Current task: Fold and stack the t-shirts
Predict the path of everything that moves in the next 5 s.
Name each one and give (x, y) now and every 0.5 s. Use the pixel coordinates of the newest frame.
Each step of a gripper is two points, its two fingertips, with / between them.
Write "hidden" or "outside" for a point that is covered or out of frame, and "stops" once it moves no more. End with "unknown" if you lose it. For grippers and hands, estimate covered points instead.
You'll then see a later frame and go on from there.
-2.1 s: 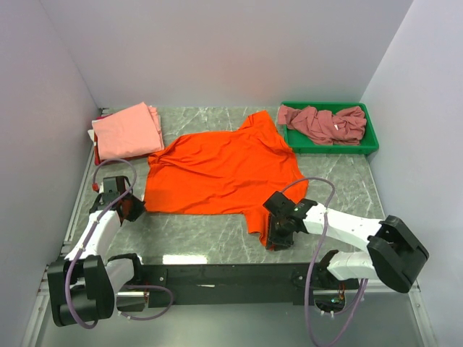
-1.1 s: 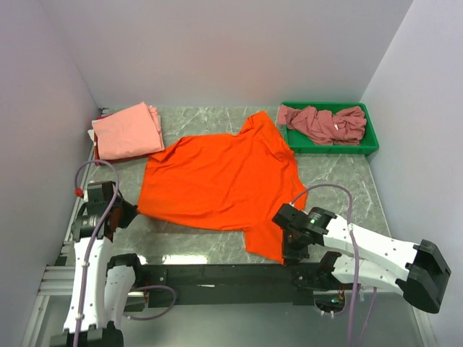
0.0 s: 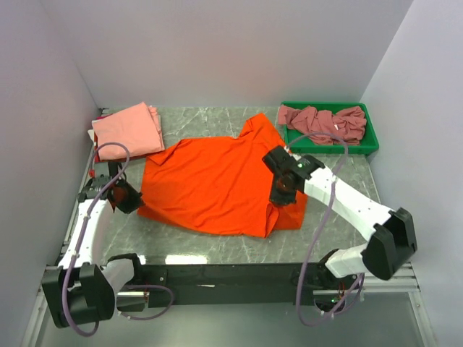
orange t-shirt: (226, 184) (227, 176) (227, 172) stops
robot's left gripper: (143, 203)/(143, 203) (142, 189)/(142, 189) (140, 182)/(140, 182) (142, 184)/(142, 184) (130, 182)/(140, 170) (147, 191)/(158, 179) (152, 199)/(162, 187) (150, 200)/(161, 187) (146, 196)/(157, 184) (142, 194)/(154, 182) (138, 186)/(151, 174)
robot's right gripper: (276, 204)/(276, 204) (274, 176)/(274, 176) (276, 159)/(276, 159) (277, 160)/(277, 160) (267, 157)/(285, 159) (283, 193)/(302, 197) (289, 198)/(302, 202) (292, 204)/(296, 205) (300, 197)/(300, 197) (297, 187)/(307, 188) (254, 185)/(263, 185)

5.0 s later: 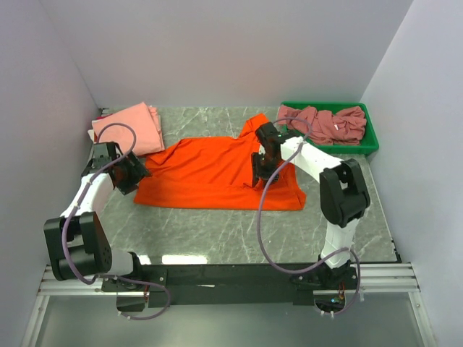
orange t-shirt: (227, 171) (227, 171) (227, 171) (227, 171) (227, 171) (227, 171) (227, 175) (229, 188) (229, 190) (229, 195) (232, 200)
robot's left gripper: (138, 186)/(151, 174) (141, 192)/(154, 181) (141, 192)/(154, 181) (142, 195)/(155, 184) (141, 191)/(154, 180) (159, 188)/(172, 178) (162, 198)/(174, 187) (159, 211)/(170, 197) (163, 194)/(175, 181) (164, 206)/(175, 193) (159, 214)/(171, 200)
robot's right gripper: (254, 186)/(263, 186) (253, 189)/(261, 189) (250, 181)/(252, 181) (240, 171)/(249, 172) (242, 160)/(254, 162) (262, 183)/(276, 186) (267, 193)/(279, 197) (273, 211)/(286, 217) (265, 187)/(276, 192) (265, 205)/(275, 210) (268, 217)/(279, 222)

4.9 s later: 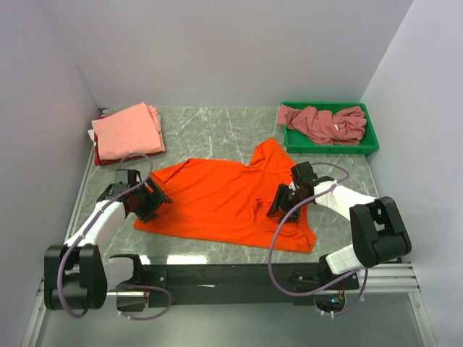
robot's left gripper: (159, 215)/(172, 201) (150, 176)/(161, 168) (157, 175)/(165, 171) (161, 179)/(169, 176) (162, 181)/(170, 178) (168, 181)/(168, 180) (167, 176)/(167, 176) (154, 174)/(154, 174) stops
robot's right gripper: (268, 215)/(278, 221) (268, 196)/(279, 202) (262, 183)/(272, 189) (262, 187)/(273, 193) (262, 187)/(273, 193) (262, 185)/(273, 191) (262, 148)/(273, 152) (264, 138)/(275, 141) (265, 143)/(275, 146) (264, 142)/(275, 145) (264, 139)/(275, 142)

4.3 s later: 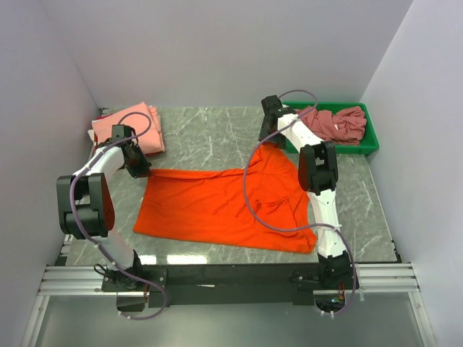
orange t-shirt: (232, 205) (232, 205) (232, 205) (231, 202) (226, 188) (224, 188) (222, 194) (220, 197) stops
robot's left gripper: (152, 174)/(152, 174) (152, 175)/(152, 175) (152, 176)/(152, 176) (154, 172)/(154, 172) (156, 145)/(156, 145) (156, 157)/(156, 157) (149, 165)/(149, 165) (145, 168)/(145, 168) (142, 170)/(142, 170) (130, 182)/(135, 175) (156, 170)/(164, 165)
robot's right gripper: (265, 144)/(275, 146) (264, 140)/(274, 142) (268, 140)/(272, 141) (270, 142)/(270, 142) (281, 123)/(281, 123) (286, 137)/(286, 137) (277, 166)/(277, 166) (278, 177)/(278, 177) (277, 187)/(277, 187) (272, 208)/(281, 210) (249, 200)/(256, 200)

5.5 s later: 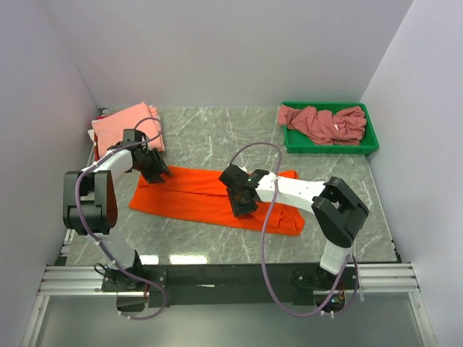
robot's left gripper: (165, 180)/(172, 175) (166, 182)/(172, 177) (166, 184)/(172, 179) (166, 185)/(172, 180) (166, 185)/(173, 180) (167, 187)/(173, 182) (166, 186)/(172, 182) (170, 180)/(175, 176) (164, 187)/(169, 182) (156, 210)/(161, 205) (158, 194)/(162, 189)
robot's right gripper: (237, 215)/(244, 213) (250, 205)/(257, 204) (254, 206)/(258, 205) (256, 206)/(256, 206) (251, 208)/(251, 208) (243, 211)/(244, 211) (235, 208)/(243, 207) (261, 198)/(268, 199) (264, 205)/(270, 206) (262, 192)/(269, 193) (262, 177)/(270, 178)

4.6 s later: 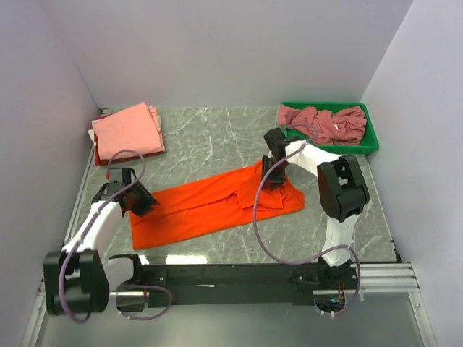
orange t-shirt: (216, 204) (215, 203) (214, 201) (213, 200) (212, 199) (212, 199) (216, 200) (222, 201) (225, 199) stops
robot's left gripper: (153, 208)/(159, 202) (165, 198)/(170, 194) (167, 204)/(173, 199) (171, 221)/(177, 216) (174, 228)/(180, 222) (175, 233)/(181, 228) (182, 238)/(188, 234) (201, 245)/(207, 241) (234, 246)/(240, 243) (238, 235)/(245, 233) (191, 226)/(198, 222)
robot's right gripper: (263, 188)/(270, 189) (262, 178)/(270, 179) (261, 185)/(269, 185) (250, 161)/(257, 162) (245, 155)/(252, 156) (251, 161)/(258, 162) (254, 175)/(261, 176) (251, 164)/(259, 165) (249, 156)/(256, 157) (244, 151)/(251, 153) (243, 179)/(252, 179)

